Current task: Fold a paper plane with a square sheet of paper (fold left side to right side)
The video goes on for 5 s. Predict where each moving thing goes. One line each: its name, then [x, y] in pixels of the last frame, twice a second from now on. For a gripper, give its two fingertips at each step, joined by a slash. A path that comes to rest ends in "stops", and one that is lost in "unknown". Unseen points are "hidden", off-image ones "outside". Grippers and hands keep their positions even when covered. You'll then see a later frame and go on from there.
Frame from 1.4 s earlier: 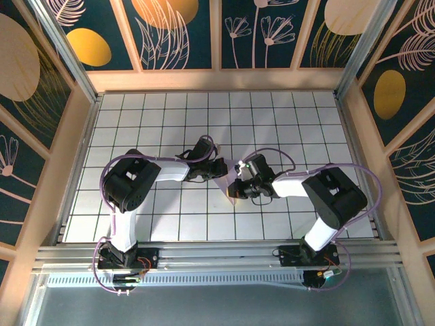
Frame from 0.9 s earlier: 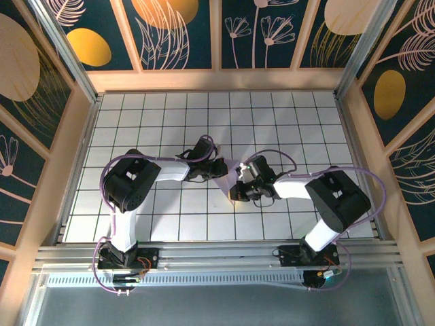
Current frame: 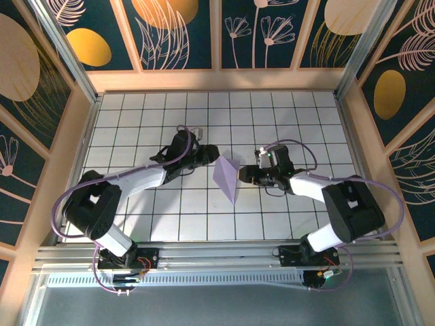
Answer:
purple paper: [227, 176] [229, 165] [232, 155] [229, 149] [223, 150] [227, 146] [231, 142] [230, 140] [230, 136] [231, 131] [232, 141]
robot's left gripper: [211, 154]/[218, 152] [202, 168]/[210, 166] [200, 161]/[210, 157] [209, 144]/[213, 143] [224, 148]/[226, 148] [224, 142]/[224, 142] [231, 138]/[231, 138] [232, 138]/[232, 138] [232, 138]/[232, 138] [208, 131]/[216, 131] [168, 139]/[181, 136]
robot's right gripper: [238, 176]/[246, 177] [233, 176]/[238, 177] [233, 169]/[233, 169] [236, 151]/[236, 151] [231, 152]/[231, 152] [243, 152]/[247, 151] [233, 178]/[235, 173] [232, 173]/[232, 170] [231, 170]/[231, 170] [235, 160]/[235, 160] [243, 162]/[244, 162]

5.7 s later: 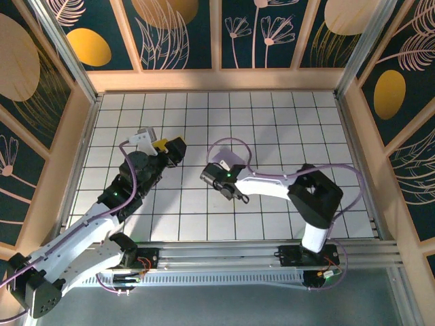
purple paper: [230, 165] [232, 165] [233, 166] [233, 166] [233, 166] [232, 166] [231, 168] [229, 176] [229, 181] [232, 183] [233, 184]
robot's left gripper: [167, 140]/[181, 137] [193, 158]/[205, 154] [211, 166]/[222, 161] [219, 167]/[225, 163] [223, 158]/[223, 158] [223, 160]/[223, 160] [224, 163]/[224, 163] [220, 170]/[220, 170] [216, 173]/[219, 173] [209, 158]/[220, 160] [230, 189]/[243, 197]
robot's right gripper: [232, 188]/[244, 176] [248, 164]/[267, 163] [259, 161]/[274, 165] [261, 160]/[276, 164] [261, 163]/[273, 167] [243, 173]/[250, 175] [235, 169]/[238, 169] [236, 163]/[239, 164] [235, 158]/[235, 158] [241, 164]/[241, 164] [245, 167]/[245, 167]

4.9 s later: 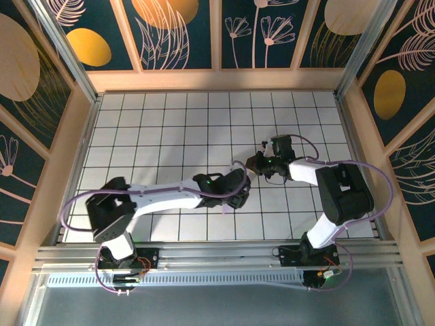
purple paper: [233, 184] [234, 184] [236, 184] [238, 184] [241, 184] [246, 183] [251, 182] stops
robot's left gripper: [229, 187]/[242, 195] [228, 190]/[240, 197] [230, 192]/[237, 197] [232, 195]/[234, 196] [238, 194]/[238, 194] [245, 193]/[245, 193] [253, 188]/[253, 188] [254, 192]/[254, 192] stops
robot's right gripper: [245, 166]/[245, 166] [245, 167]/[245, 167] [245, 168]/[246, 168] [246, 168]/[246, 168] [268, 152]/[275, 156] [270, 163]/[277, 167] [266, 169]/[272, 173] [262, 174]/[267, 178] [258, 179]/[262, 182] stops

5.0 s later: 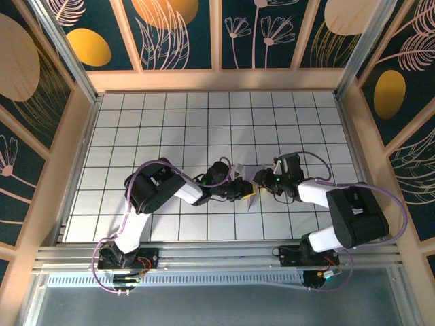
robot's left gripper: [254, 192]/[255, 191] [249, 190]/[253, 187] [249, 188]/[251, 187] [248, 188]/[248, 188] [247, 188]/[247, 188] stops

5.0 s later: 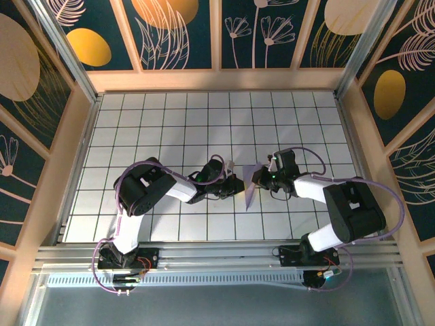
robot's left gripper: [245, 188]/[245, 188] [245, 188]/[245, 188] [245, 188]/[245, 188] [238, 181]/[242, 180] [253, 184]/[254, 184] [248, 192]/[249, 192] [248, 196]/[249, 196] stops

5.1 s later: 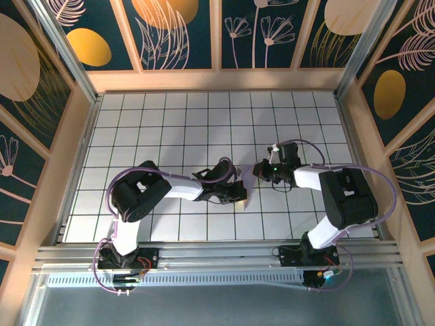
purple paper: [249, 181] [248, 181] [248, 181] [249, 181] [249, 181] [249, 181] [248, 181] [247, 181] [243, 183] stops
robot's left gripper: [246, 197]/[246, 197] [244, 197]/[245, 197] [246, 191]/[247, 191] [253, 193]/[253, 193] [248, 195]/[249, 195] [247, 196]/[248, 196] [246, 196]/[247, 196] [244, 197]/[244, 197] [241, 201]/[241, 201] stops
robot's right gripper: [253, 172]/[253, 172] [253, 173]/[253, 173] [253, 173]/[253, 174] [253, 174]/[253, 174] [253, 174]/[253, 174] [253, 174]/[253, 174] [253, 174]/[253, 174] [252, 173]/[252, 173] [249, 181]/[249, 181] [241, 187]/[241, 187] [240, 185]/[240, 185]

